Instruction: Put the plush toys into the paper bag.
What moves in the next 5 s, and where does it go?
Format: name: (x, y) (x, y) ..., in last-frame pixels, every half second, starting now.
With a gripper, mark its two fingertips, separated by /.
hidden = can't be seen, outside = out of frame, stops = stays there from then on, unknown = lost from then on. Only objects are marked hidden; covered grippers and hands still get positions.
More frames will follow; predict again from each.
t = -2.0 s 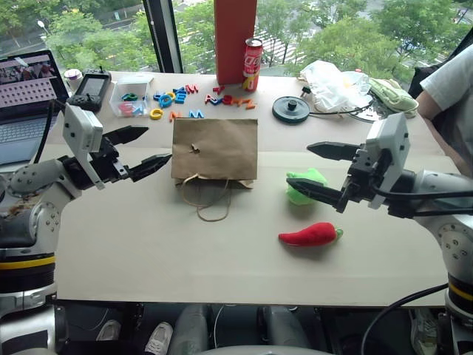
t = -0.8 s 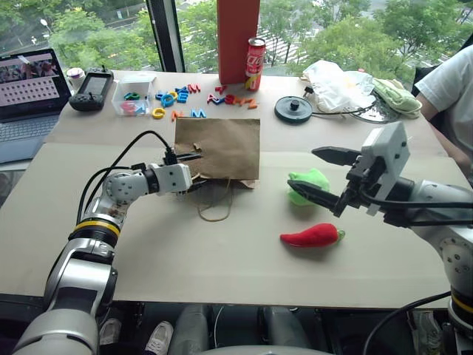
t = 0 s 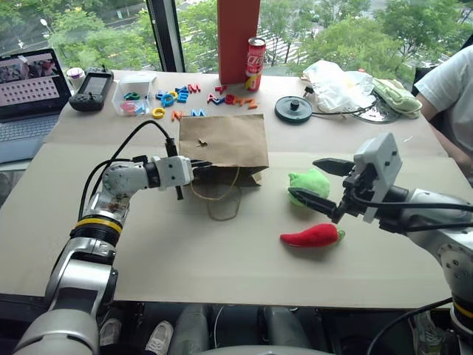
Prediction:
brown paper bag: (223, 149) (222, 158) (220, 157) (222, 159) (222, 160) (222, 158) (222, 156) stops
round green plush toy: (307, 186) (307, 186) (304, 186) (304, 186) (304, 186) (303, 186) (302, 187) (302, 188) (300, 187) (269, 179) (243, 173)
left gripper: (211, 163)/(212, 165) (208, 162)/(207, 165) (210, 154)/(209, 157) (212, 144)/(211, 147) (214, 138)/(213, 141) (214, 141)/(213, 144) (214, 144)/(213, 147) (214, 144)/(213, 147) stops
right gripper: (312, 163)/(287, 189) (276, 186)/(260, 199) (258, 188)/(249, 194) (246, 189)/(241, 194) (236, 191)/(234, 194) (272, 180)/(261, 190) (307, 170)/(288, 187) (303, 175)/(291, 189) (297, 178)/(291, 189) (276, 176)/(271, 183) (248, 166)/(243, 175)

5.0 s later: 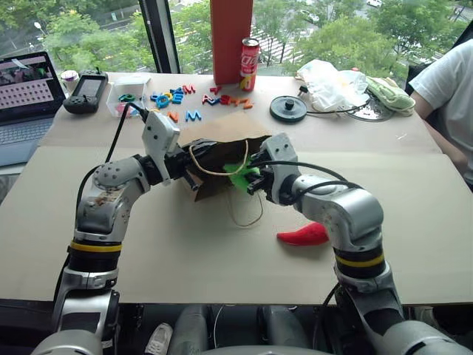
round green plush toy: (243, 173) (237, 155) (237, 153) (236, 155) (235, 157) (234, 158) (234, 158) (234, 158) hidden hidden (232, 160)
red chili pepper plush toy: (310, 234) (310, 234) (310, 234) (310, 234) (310, 234) (309, 235) (294, 217) (259, 181) (221, 163) hidden (219, 172)
left gripper: (217, 142)/(217, 145) (223, 143)/(222, 146) (224, 143)/(223, 147) (224, 144)/(224, 147) (225, 145)/(224, 148) stops
right gripper: (248, 166)/(243, 175) (240, 151)/(230, 158) (258, 158)/(242, 167) (292, 187)/(279, 201) (327, 217)/(316, 235) (329, 229)/(323, 244) (310, 215)/(307, 221) (269, 181)/(265, 187) (224, 159)/(221, 164) (205, 157)/(202, 162) (225, 161)/(213, 177)

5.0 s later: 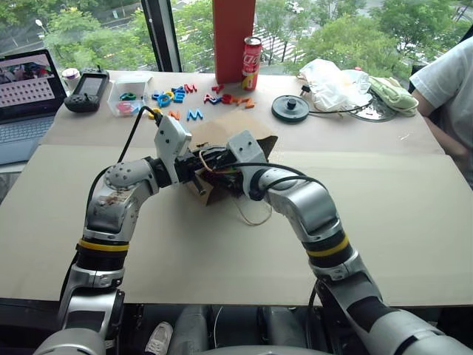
brown paper bag: (229, 156) (228, 156) (228, 156) (230, 153) (234, 144) (231, 151) (228, 155) (228, 155) (228, 154) (225, 153) (223, 151)
round green plush toy: (232, 160) (231, 160) (231, 160) (234, 156) (246, 146) hidden (239, 155) (239, 155) (239, 155) hidden hidden
red chili pepper plush toy: (219, 172) (218, 175) (218, 175) (222, 170) (235, 155) hidden hidden (223, 164) (223, 164) hidden hidden
left gripper: (226, 148)/(225, 151) (226, 149)/(225, 152) (227, 149)/(226, 152) (225, 142)/(225, 145) (216, 119)/(218, 122) (213, 127)/(216, 131) (201, 130)/(212, 137) (174, 134)/(187, 140) (170, 159)/(183, 166) (176, 168)/(189, 180) (186, 171)/(200, 185)
right gripper: (225, 161)/(213, 177) (238, 182)/(226, 200) (239, 199)/(229, 209) (242, 191)/(239, 194) (256, 149)/(254, 151) (244, 151)/(240, 154) (253, 130)/(227, 150) (258, 127)/(235, 150) (241, 177)/(239, 180) (223, 169)/(221, 172) (217, 166)/(215, 169)

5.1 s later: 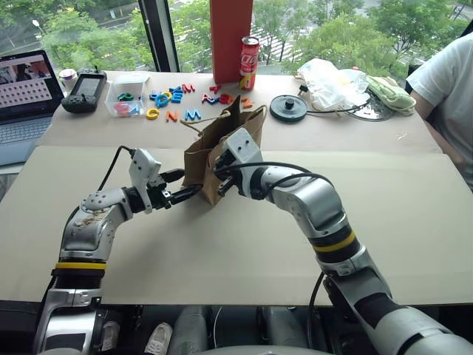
brown paper bag: (222, 151) (221, 150) (220, 149) (221, 149) (224, 150) (226, 153) (229, 156) (231, 169) (233, 194) (233, 203) (233, 201)
left gripper: (188, 172)/(202, 186) (188, 168)/(204, 187) (189, 166)/(209, 184) (192, 165)/(215, 180) (200, 166)/(213, 175) (202, 165)/(211, 171) (204, 164)/(209, 167) (203, 168)/(205, 171) (199, 188)/(201, 192) (196, 197)/(197, 202) (196, 197)/(198, 202)
right gripper: (217, 166)/(214, 169) (216, 166)/(214, 169) (215, 164)/(213, 167) (213, 162)/(211, 165) (224, 160)/(222, 163) (253, 156)/(251, 159) (282, 152)/(280, 155) (313, 153)/(312, 155) (320, 164)/(319, 166) (317, 174)/(316, 176) (308, 181)/(307, 183)

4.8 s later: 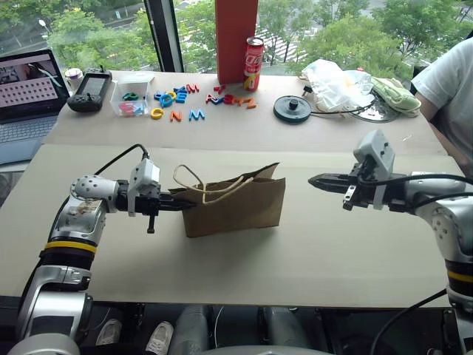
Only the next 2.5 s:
left gripper: (195, 200)/(197, 205) (198, 194)/(200, 198) (185, 177)/(191, 209) (168, 160)/(174, 190) (152, 144)/(156, 171) (146, 140)/(150, 166)
right gripper: (309, 180)/(308, 182) (306, 182)/(305, 184) (305, 183)/(304, 185) (304, 172)/(303, 174) (304, 162)/(303, 164) (303, 158)/(302, 160)

